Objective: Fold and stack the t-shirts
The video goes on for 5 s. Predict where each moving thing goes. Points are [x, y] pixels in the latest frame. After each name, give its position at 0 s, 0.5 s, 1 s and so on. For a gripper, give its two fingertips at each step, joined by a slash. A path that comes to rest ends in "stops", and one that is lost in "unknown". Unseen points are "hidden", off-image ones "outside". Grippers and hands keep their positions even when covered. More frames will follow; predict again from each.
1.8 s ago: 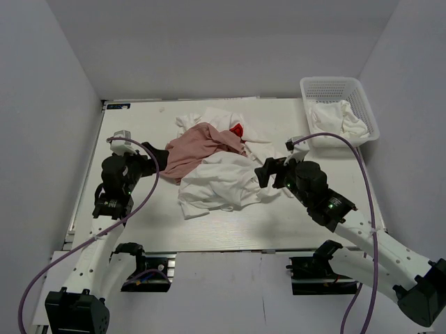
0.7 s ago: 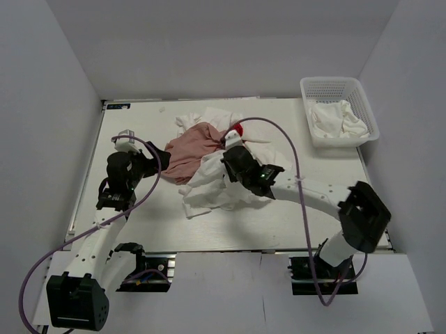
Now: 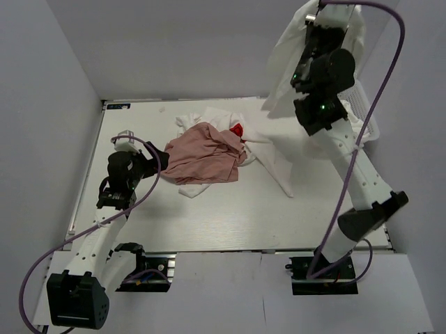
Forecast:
pink t-shirt with pixel print: [204, 154] [204, 154] [204, 154] [204, 154] [203, 154] [215, 137] [261, 109] [250, 153] [236, 179] stops
plain white t-shirt: [310, 61] [363, 73] [344, 96] [335, 106] stops
white t-shirt with red print: [232, 144] [232, 144] [232, 144] [232, 144] [229, 142] [234, 109] [260, 59] [232, 112] [210, 146] [207, 147] [206, 146]
robot's left gripper: [148, 160]/[167, 154] [152, 164]/[171, 157] [153, 163]/[171, 156] [153, 161]/[172, 155] [154, 163]/[173, 156] stops
robot's right gripper: [338, 10]/[339, 11] [368, 40]/[369, 40] [321, 98]/[343, 99] [266, 106]/[287, 100] [231, 136]/[243, 130] [237, 101]/[237, 101] [266, 7]/[266, 7] [228, 90]/[234, 84] [234, 136]/[253, 127] [192, 140]/[208, 132] [198, 151]/[199, 151]

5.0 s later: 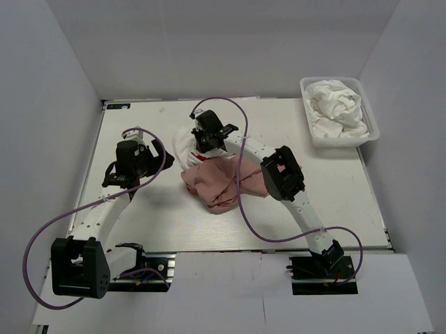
pink t-shirt with pixel print: [236, 180] [238, 178] [238, 178] [238, 178] [238, 178] [238, 178] [238, 178] [238, 178] [235, 179] [229, 139] [215, 138]
white t-shirt with red print: [206, 147] [223, 108] [289, 92] [350, 92] [360, 88] [345, 101] [336, 111] stops
robot's left gripper: [154, 165]/[173, 158] [154, 165]/[172, 157] [154, 165]/[173, 158] [156, 166]/[174, 159] [156, 167]/[175, 161] [162, 166]/[180, 159] [170, 174]/[185, 167] [181, 179]/[191, 172] [194, 174]/[194, 174] [184, 135]/[184, 135] [134, 115]/[134, 115]
robot's right gripper: [199, 151]/[199, 150] [210, 94]/[211, 93] [305, 37]/[307, 37] [374, 55]/[375, 55] [409, 27]/[411, 27] [338, 99]/[340, 99] [327, 98]/[347, 108] [274, 132]/[293, 135] [246, 171]/[253, 171] [257, 136]/[257, 136] [296, 116]/[296, 116]

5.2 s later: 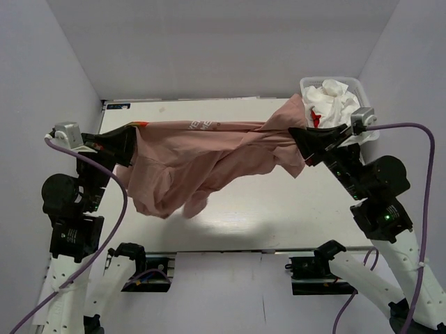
pink t-shirt with pixel print: [206, 157] [212, 161] [226, 174] [226, 174] [225, 174] [223, 174] [229, 118] [213, 154] [210, 179] stops
robot's left gripper: [133, 120]/[133, 120] [162, 135]/[166, 134] [159, 168]/[178, 161] [164, 183]/[181, 175] [180, 175]/[180, 175] [171, 158]/[171, 158] [136, 100]/[136, 100] [126, 113]/[126, 113] [147, 170]/[165, 158] [158, 182]/[175, 170] [170, 221]/[185, 210]
robot's right gripper: [293, 125]/[293, 125] [279, 141]/[280, 141] [273, 160]/[294, 166] [277, 180]/[298, 186] [275, 180]/[296, 185] [286, 169]/[286, 169] [328, 106]/[328, 106] [321, 115]/[321, 115] [267, 173]/[282, 175] [270, 166]/[290, 169] [277, 185]/[297, 190]

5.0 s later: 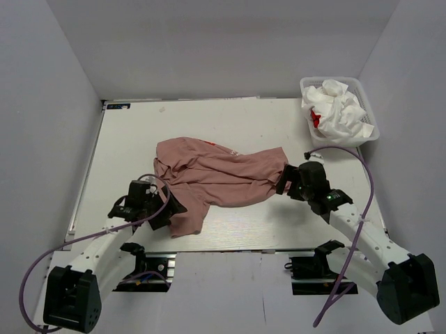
pink t-shirt with pixel print: [210, 179] [210, 179] [211, 179] [213, 177] [213, 177] [216, 175] [232, 166] [227, 175] [223, 184] [220, 193] [226, 200]
robot's left gripper: [171, 221]/[186, 210] [169, 227]/[188, 216] [172, 239]/[188, 233] [186, 223]/[186, 223] [178, 218]/[178, 218] [176, 201]/[176, 201] [153, 135]/[153, 135] [72, 91]/[72, 91] [29, 85]/[29, 85] [163, 90]/[165, 90] [153, 121]/[174, 117]
robot's right gripper: [277, 186]/[297, 190] [279, 188]/[299, 193] [283, 189]/[304, 195] [278, 192]/[299, 195] [280, 188]/[291, 189] [285, 181]/[285, 181] [303, 145]/[303, 145] [366, 112]/[366, 112] [381, 118]/[381, 118] [288, 143]/[288, 143] [267, 149]/[288, 153]

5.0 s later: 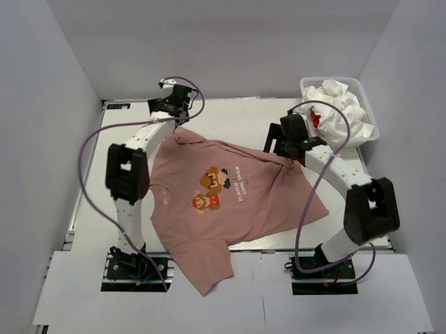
pink t-shirt with pixel print: [226, 200] [226, 200] [225, 195] [224, 185] [224, 182] [224, 184] [226, 188] [226, 191] [226, 191] [226, 190] [221, 185]
robot's left gripper: [154, 122]/[175, 118] [159, 172]/[180, 165] [163, 195]/[183, 186] [164, 193]/[183, 184] [164, 190]/[183, 181] [165, 176]/[185, 166] [178, 167]/[197, 160] [173, 167]/[193, 161] [169, 163]/[189, 157] [157, 152]/[176, 145] [155, 145]/[174, 139]
robot's right gripper: [267, 148]/[287, 153] [265, 168]/[284, 172] [256, 159]/[275, 165] [251, 132]/[268, 139] [242, 90]/[259, 95] [264, 139]/[283, 145] [276, 167]/[293, 177] [286, 187]/[303, 198] [269, 141]/[288, 148] [258, 131]/[276, 136] [246, 115]/[262, 119]

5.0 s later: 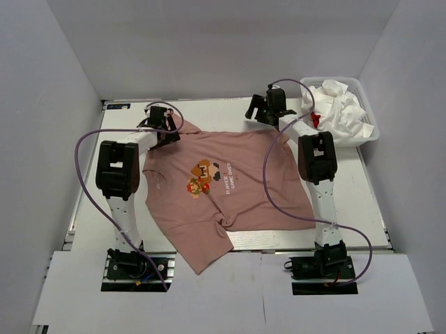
pink t-shirt with pixel print: [222, 186] [209, 172] [208, 172] [208, 172] [208, 172] [208, 174] [209, 175] [209, 176] [209, 175] [213, 168] [218, 157]
robot's left gripper: [155, 146]/[174, 140] [149, 121]/[168, 117] [206, 138]/[223, 138] [254, 187]/[268, 195] [267, 198]/[280, 207] [265, 209]/[276, 220] [265, 214]/[276, 227] [215, 156]/[238, 164] [158, 158]/[179, 152] [155, 156]/[173, 149] [162, 140]/[180, 133]
robot's right gripper: [247, 115]/[262, 119] [262, 108]/[281, 105] [262, 131]/[280, 128] [258, 127]/[275, 125] [249, 134]/[266, 133] [249, 128]/[266, 129] [253, 126]/[270, 129] [269, 128]/[289, 130] [257, 164]/[275, 167] [263, 141]/[281, 146] [268, 129]/[286, 132]

